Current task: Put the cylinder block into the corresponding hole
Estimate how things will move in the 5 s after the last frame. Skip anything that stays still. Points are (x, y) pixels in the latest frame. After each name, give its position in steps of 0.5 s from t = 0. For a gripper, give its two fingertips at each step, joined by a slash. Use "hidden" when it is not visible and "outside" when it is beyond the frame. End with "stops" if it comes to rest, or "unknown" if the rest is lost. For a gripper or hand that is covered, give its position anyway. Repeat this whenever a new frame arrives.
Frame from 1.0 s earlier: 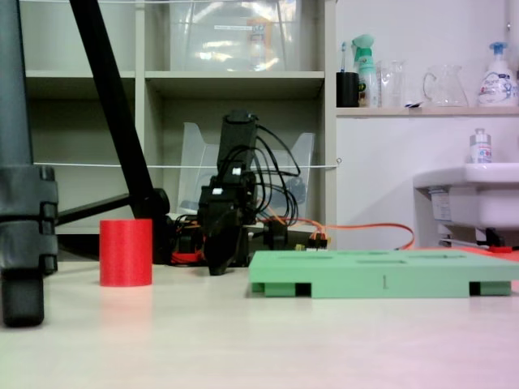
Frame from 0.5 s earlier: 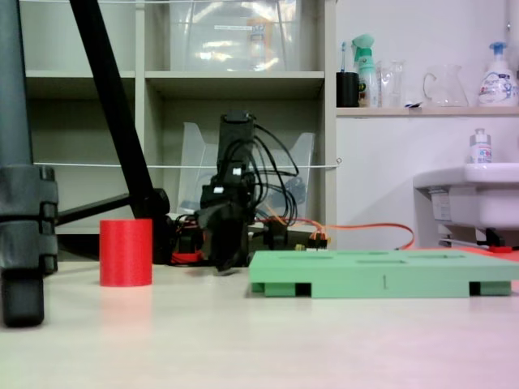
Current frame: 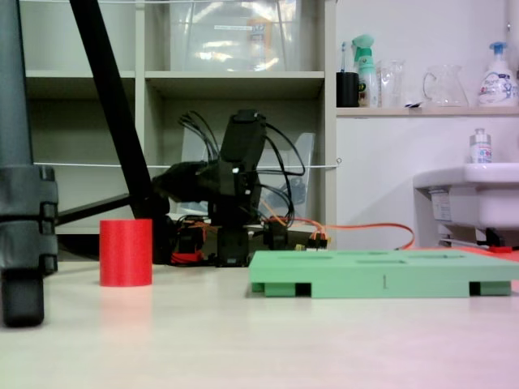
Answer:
red cylinder block: (126, 253) (126, 253) (126, 253) (123, 253) (171, 244) (232, 232) (294, 220) (304, 233) (303, 251) stops
black robot gripper: (158, 186)/(154, 182) (154, 206)/(138, 199) (158, 230)/(133, 213) (141, 238)/(109, 230) (191, 233)/(151, 228) (258, 224)/(209, 221) (325, 216)/(267, 214) (337, 228)/(276, 227) (337, 235)/(273, 234) (303, 180)/(292, 178) (228, 257)/(223, 255)

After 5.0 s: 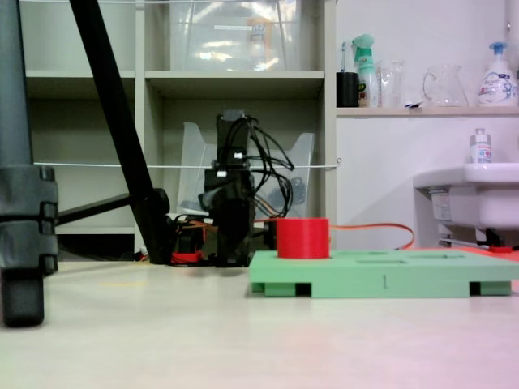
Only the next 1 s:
black robot gripper: (228, 257)/(223, 255) (219, 272)/(214, 272) (221, 273)/(217, 273)

